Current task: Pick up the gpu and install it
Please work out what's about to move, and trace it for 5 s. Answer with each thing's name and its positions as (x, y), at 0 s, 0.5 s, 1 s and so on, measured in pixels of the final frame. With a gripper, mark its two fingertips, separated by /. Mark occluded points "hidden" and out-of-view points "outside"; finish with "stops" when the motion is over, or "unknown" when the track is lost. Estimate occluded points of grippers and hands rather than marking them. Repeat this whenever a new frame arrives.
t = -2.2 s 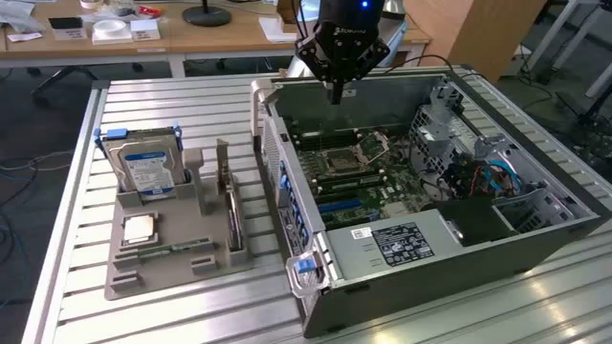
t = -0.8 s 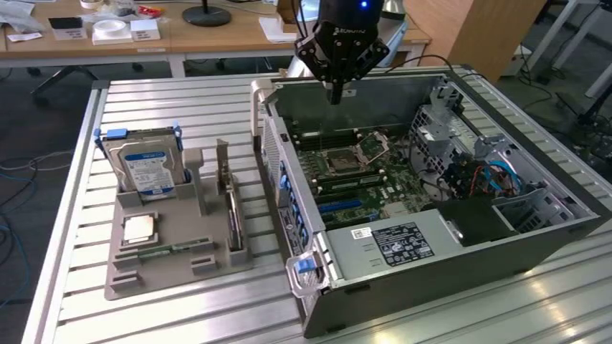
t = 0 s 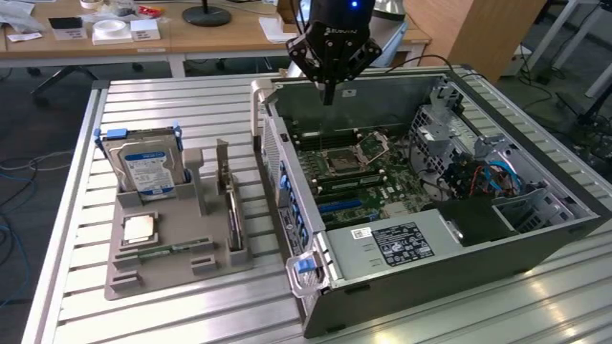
black two-finger gripper: (325, 104)/(330, 104) (320, 105)/(325, 105) (314, 106)/(319, 106) (308, 106)/(313, 106) (302, 107)/(306, 107) (295, 108)/(300, 108) (289, 108)/(293, 108) (282, 108)/(287, 108) (275, 109)/(280, 109) (269, 110)/(274, 110) (264, 111)/(269, 111)

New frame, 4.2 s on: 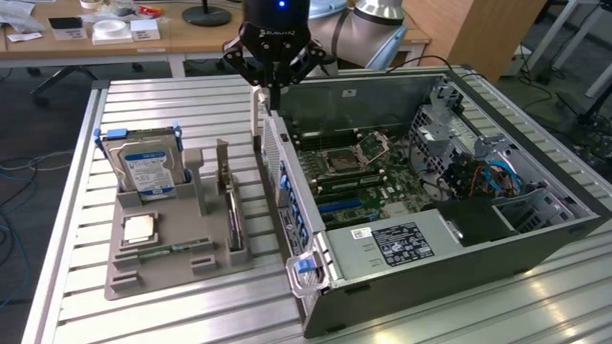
black two-finger gripper: (273, 110)/(277, 110) (267, 110)/(272, 110) (261, 111)/(267, 111) (256, 111)/(261, 111) (251, 112)/(257, 112) stops

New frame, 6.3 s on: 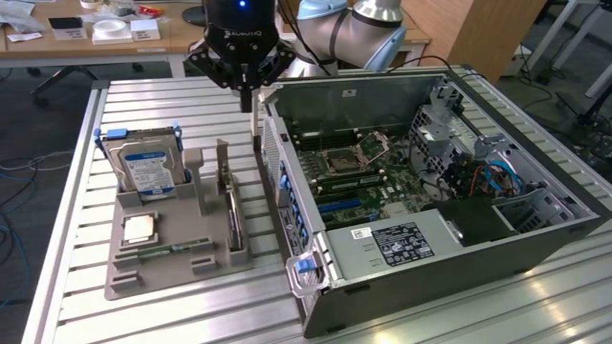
black two-finger gripper: (244, 112)/(250, 112) (241, 112)/(247, 112) (238, 112)/(244, 112) (235, 113)/(241, 113) (232, 113)/(238, 113) (229, 114)/(235, 114) (225, 114)/(231, 114) (220, 114)/(226, 114) (216, 114)/(222, 114) (212, 115)/(217, 115) (208, 115)/(214, 115)

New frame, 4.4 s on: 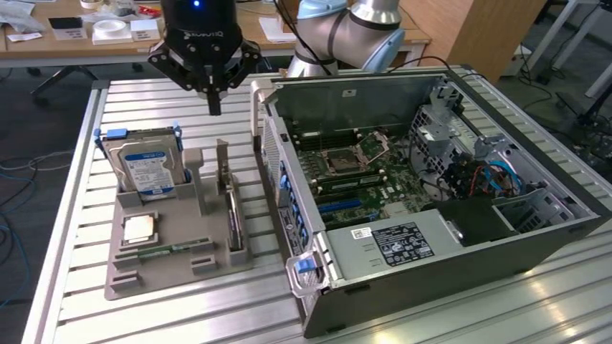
black two-finger gripper: (212, 115)/(218, 115) (209, 115)/(214, 115) (206, 116)/(212, 116) (207, 119)/(213, 118) (209, 121)/(214, 121) (210, 124)/(216, 123) (211, 128)/(217, 127) (211, 132)/(218, 131) (212, 136)/(219, 136) stops

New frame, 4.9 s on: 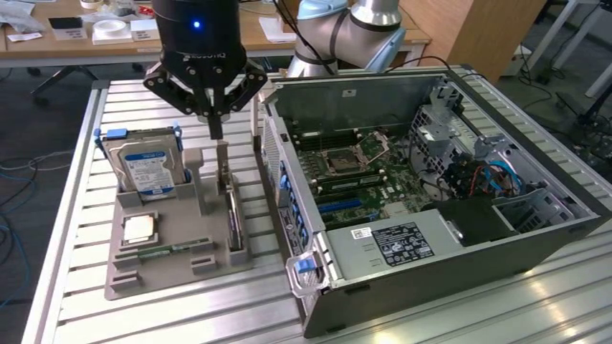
black two-finger gripper: (213, 139)/(220, 139) (214, 140)/(221, 139) (214, 140)/(221, 140) (214, 140)/(221, 140) (213, 140)/(223, 140) (209, 140)/(227, 140) (205, 141)/(230, 140) (203, 143)/(232, 141) (204, 146)/(232, 145) stops

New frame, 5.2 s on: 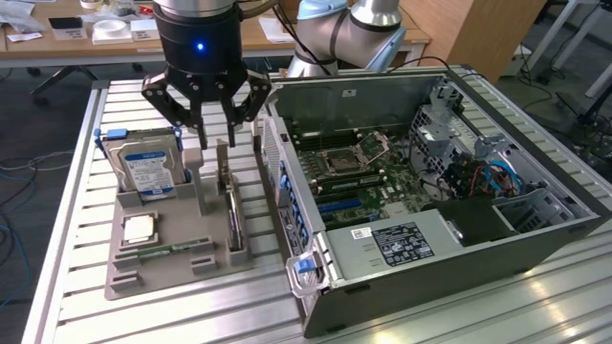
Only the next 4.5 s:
black two-finger gripper: (204, 149)/(232, 147) (204, 150)/(232, 148) (205, 151)/(232, 149) (205, 152)/(232, 150) (205, 154)/(233, 152) (206, 157)/(233, 155) (206, 161)/(234, 159) (207, 164)/(234, 163) (207, 168)/(234, 166) (208, 171)/(234, 169)

